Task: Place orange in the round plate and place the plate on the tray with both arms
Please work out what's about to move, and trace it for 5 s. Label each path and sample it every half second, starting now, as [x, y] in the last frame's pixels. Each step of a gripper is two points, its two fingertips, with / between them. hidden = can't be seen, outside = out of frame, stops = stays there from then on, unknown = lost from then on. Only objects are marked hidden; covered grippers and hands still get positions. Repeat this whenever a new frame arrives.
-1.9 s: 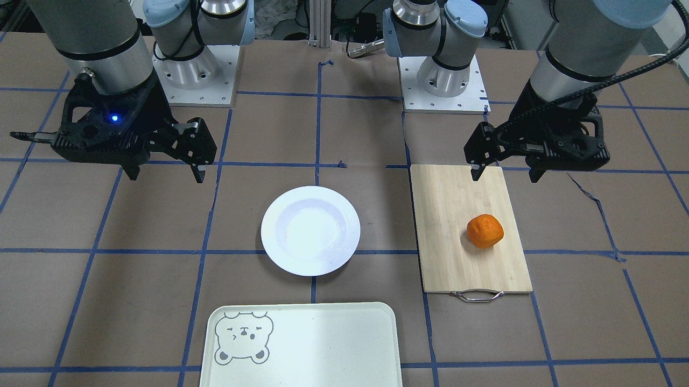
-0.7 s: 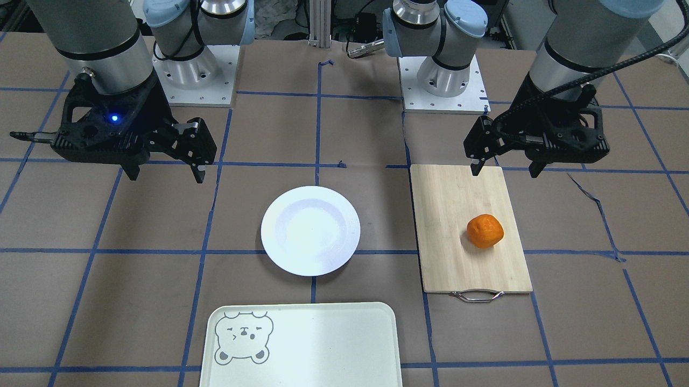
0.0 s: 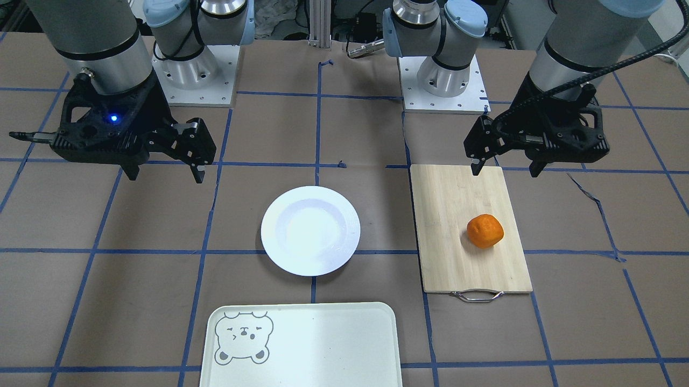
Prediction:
orange: [484, 230] [484, 230] [484, 230] [484, 230] [484, 230] [484, 230] [484, 230] [485, 230] [486, 228] [487, 227] [449, 225]
robot's left gripper: [529, 173]/[476, 172] [529, 174]/[476, 172] [528, 181]/[477, 180] [527, 194]/[481, 196] [542, 217]/[500, 224] [527, 226]/[492, 239] [511, 236]/[479, 250] [503, 231]/[472, 246] [496, 224]/[469, 238] [498, 221]/[474, 234] [462, 223]/[439, 240]

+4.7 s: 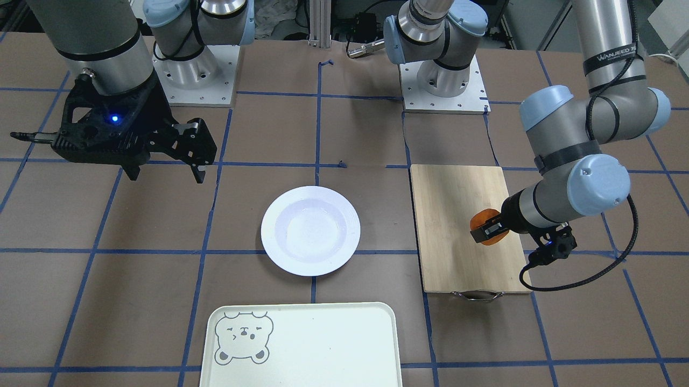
orange: [488, 227] [425, 225] [363, 222] [326, 222] [314, 223] [302, 224] [301, 221] stops
robot's left gripper: [498, 219]/[474, 233] [428, 225]/[405, 242] [361, 216]/[336, 231] [335, 214]/[310, 230] [341, 218]/[305, 233] [398, 227]/[357, 236] [475, 220]/[433, 229] [517, 212]/[474, 218] [515, 191]/[471, 194] [507, 182]/[463, 184] [502, 175]/[458, 176]
robot's right gripper: [200, 179]/[140, 176] [200, 179]/[140, 176] [200, 179]/[140, 176] [196, 181]/[136, 178] [192, 180]/[131, 177] [210, 182]/[153, 181] [248, 215]/[200, 216] [282, 240]/[244, 242] [296, 249]/[261, 250] [294, 247]/[260, 249] [292, 243]/[259, 244]

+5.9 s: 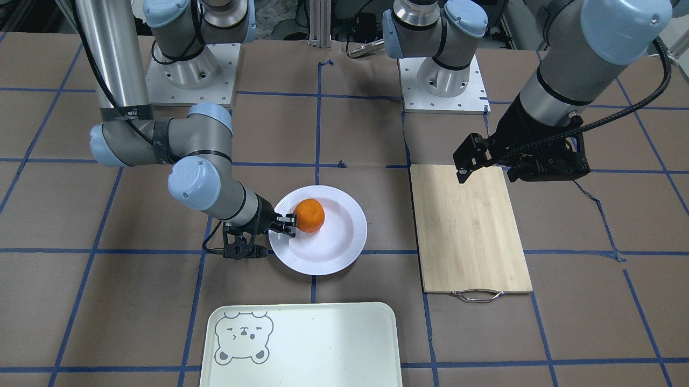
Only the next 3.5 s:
orange: [309, 215] [322, 240] [334, 265] [336, 302] [337, 340] [339, 376] [327, 380] [315, 383]
round white plate: [318, 229] [317, 240] [317, 253] [317, 290] [317, 326] [316, 361] stops
robot's right gripper: [298, 233]/[280, 234] [292, 232]/[288, 232] [289, 247]/[287, 247] [285, 293]/[282, 293] [287, 359]/[284, 358] [283, 365]/[275, 363] [257, 362]/[213, 352] [220, 297]/[166, 293]

